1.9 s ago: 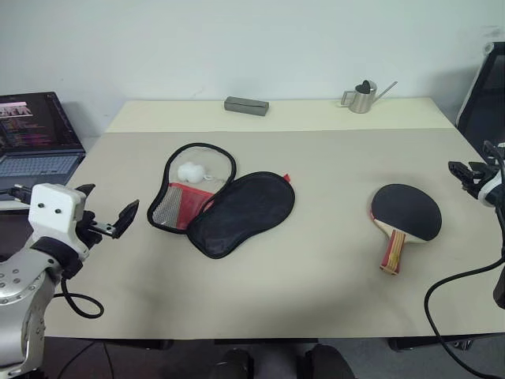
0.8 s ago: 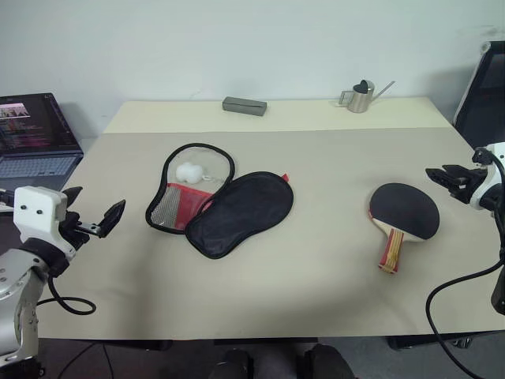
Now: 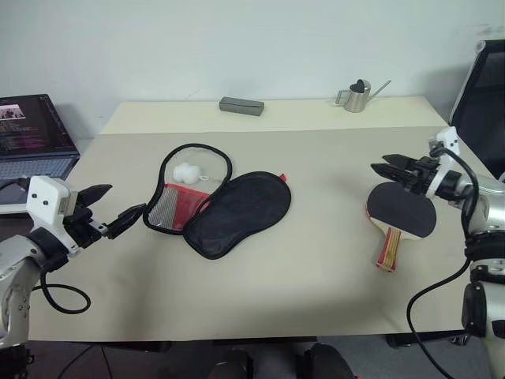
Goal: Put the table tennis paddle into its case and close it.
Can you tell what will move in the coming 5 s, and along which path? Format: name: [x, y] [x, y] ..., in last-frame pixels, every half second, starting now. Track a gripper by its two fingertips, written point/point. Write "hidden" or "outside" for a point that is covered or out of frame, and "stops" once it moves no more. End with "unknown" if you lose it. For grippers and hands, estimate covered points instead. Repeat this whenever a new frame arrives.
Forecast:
black and red paddle case: [215, 203] [215, 203] [215, 203] [211, 204] [209, 204] [208, 204] [209, 204] [219, 204] [229, 204] [237, 202] [238, 201]
white plush zipper charm: [187, 173] [187, 173] [186, 173] [181, 174] [180, 174] [180, 174] [179, 175] [185, 176] [191, 176] [197, 177] [197, 177]
left gripper: [112, 186]/[147, 204] [135, 185]/[161, 207] [139, 182]/[163, 206] [143, 178]/[167, 204] [151, 186]/[172, 213] [156, 192]/[174, 219] [158, 191]/[176, 218] [164, 192]/[183, 220] [170, 194]/[189, 222] [178, 195]/[196, 223] [181, 194]/[199, 222]
right gripper: [382, 156]/[370, 165] [318, 178]/[301, 189] [296, 187]/[278, 195] [288, 188]/[269, 198] [281, 190]/[262, 201] [281, 198]/[265, 206] [280, 198]/[266, 204] [285, 189]/[274, 196] [290, 181]/[282, 187] [294, 174]/[288, 180] [295, 180]/[289, 185]

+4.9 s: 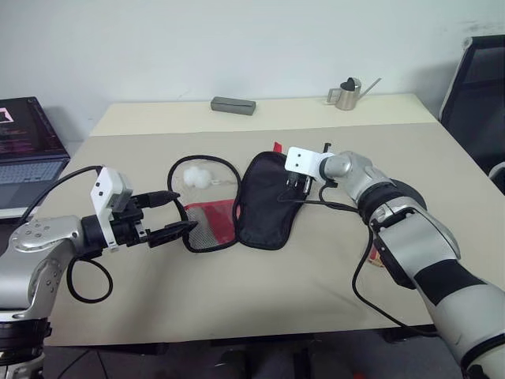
black and red paddle case: [238, 201] [238, 200] [237, 200] [235, 202] [234, 203] [234, 203] [234, 203] [232, 202] [235, 201] [246, 199] [249, 199]
left gripper: [181, 194]/[198, 223] [184, 194]/[201, 222] [187, 193]/[203, 221] [192, 192]/[208, 219] [196, 192]/[212, 220] [198, 193]/[213, 222] [198, 193]/[213, 222] [198, 195]/[212, 223] [196, 198]/[211, 225] [197, 201]/[213, 229] [199, 201]/[214, 229]
right gripper: [295, 181]/[290, 186] [293, 179]/[287, 183] [290, 174]/[282, 179] [303, 155]/[292, 157] [318, 162]/[305, 171] [310, 190]/[295, 196] [302, 199]/[287, 204] [291, 205]/[282, 210] [296, 204]/[289, 208] [309, 195]/[303, 200] [313, 184]/[305, 193]

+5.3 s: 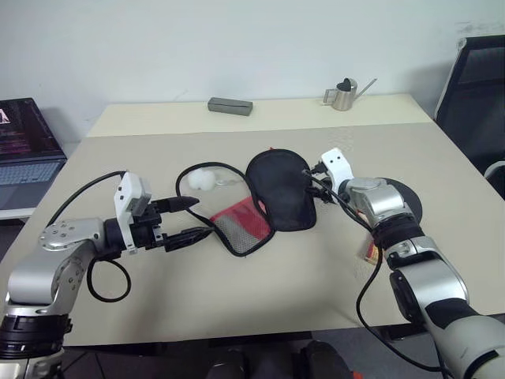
table tennis paddle: [387, 214] [390, 216] [393, 216] [389, 215] [384, 213] [378, 208] [377, 192] [326, 183] [278, 174] [277, 177] [276, 180]
left gripper: [200, 201]/[215, 229] [210, 201]/[225, 229] [240, 192]/[248, 224] [257, 189]/[257, 225] [259, 187]/[260, 224] [247, 183]/[252, 219] [215, 173]/[227, 204] [204, 178]/[217, 207] [192, 181]/[207, 210] stops
right gripper: [313, 176]/[305, 189] [347, 164]/[331, 180] [385, 210]/[360, 220] [395, 237]/[372, 242] [387, 238]/[374, 241] [385, 232]/[373, 235] [383, 216]/[371, 219] [337, 205]/[326, 209] [294, 196]/[283, 200] [292, 199]/[281, 203] [290, 202]/[279, 206]

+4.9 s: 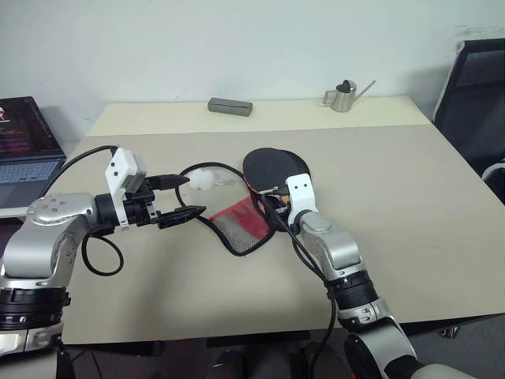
black and red paddle case: [248, 201] [248, 201] [248, 201] [248, 201] [248, 201] [252, 201] [255, 200] [264, 197] [289, 189] stops
table tennis paddle: [275, 179] [277, 181] [279, 182] [281, 182] [282, 182] [285, 182] stops
left gripper: [190, 179]/[207, 208] [190, 179]/[207, 208] [191, 178]/[208, 206] [193, 176]/[209, 205] [173, 177]/[194, 201] [158, 188]/[183, 204] [183, 195]/[206, 210] [220, 185]/[241, 201] [278, 165]/[295, 186] [271, 163]/[288, 184] [233, 168]/[250, 191]
right gripper: [290, 201]/[279, 206] [291, 203]/[280, 208] [295, 201]/[279, 207] [299, 199]/[278, 207] [314, 162]/[294, 177] [329, 153]/[314, 172] [344, 167]/[332, 189] [357, 172]/[346, 194] [360, 176]/[350, 199] [344, 179]/[331, 197] [331, 177]/[312, 188]

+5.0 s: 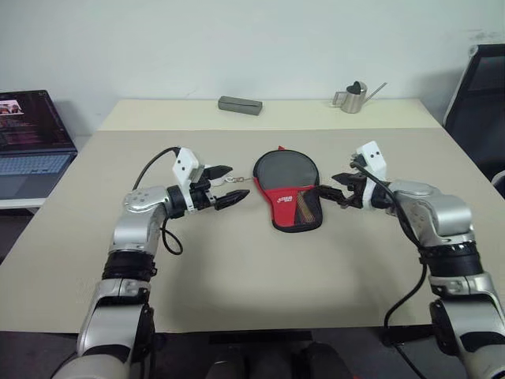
black and red paddle case: [289, 189] [286, 189] [280, 189] [279, 189] [281, 187] [282, 188] [290, 201] [302, 224] [309, 249] [313, 268] [306, 266]
table tennis paddle: [289, 182] [286, 182] [280, 182] [279, 182] [280, 182] [282, 183] [289, 194] [301, 215] [307, 237] [310, 253] [304, 252]
white plush zipper charm: [210, 176] [207, 177] [203, 178] [202, 178] [204, 178] [207, 177] [215, 176] [234, 182] [245, 193] [251, 204] [246, 204]
left gripper: [233, 168]/[250, 191] [234, 167]/[252, 191] [234, 166]/[252, 190] [234, 166]/[252, 190] [226, 177]/[243, 200] [222, 205]/[236, 230] [229, 217]/[239, 246] [237, 242]/[243, 276] [241, 257]/[243, 298] [242, 266]/[241, 308] [241, 265]/[241, 307]
right gripper: [331, 177]/[312, 188] [323, 188]/[304, 193] [311, 197]/[293, 194] [300, 200]/[284, 193] [298, 200]/[294, 194] [299, 201]/[294, 196] [305, 215]/[301, 209] [317, 242]/[312, 235] [327, 268]/[322, 261] [331, 287]/[326, 280] [324, 283]/[317, 276]

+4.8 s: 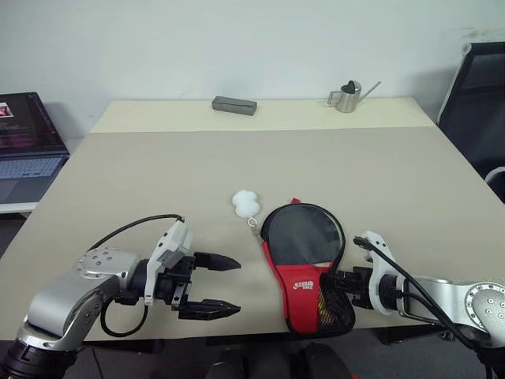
black and red paddle case: [307, 266] [304, 266] [302, 265] [301, 265] stops
left gripper: [241, 266]/[241, 308] [241, 264]/[242, 305] [242, 261]/[244, 302] [243, 257]/[245, 297] [216, 217]/[230, 246] [213, 200]/[232, 223] [213, 193]/[235, 213] [223, 192]/[245, 210] [234, 193]/[252, 209] [239, 196]/[254, 208] [244, 199]/[255, 207]
right gripper: [325, 284]/[320, 277] [323, 282]/[313, 273] [330, 271]/[316, 267] [331, 236]/[315, 257] [305, 222]/[295, 254] [294, 222]/[283, 252] [286, 227]/[276, 257] [282, 229]/[272, 259] [280, 228]/[270, 258] stops

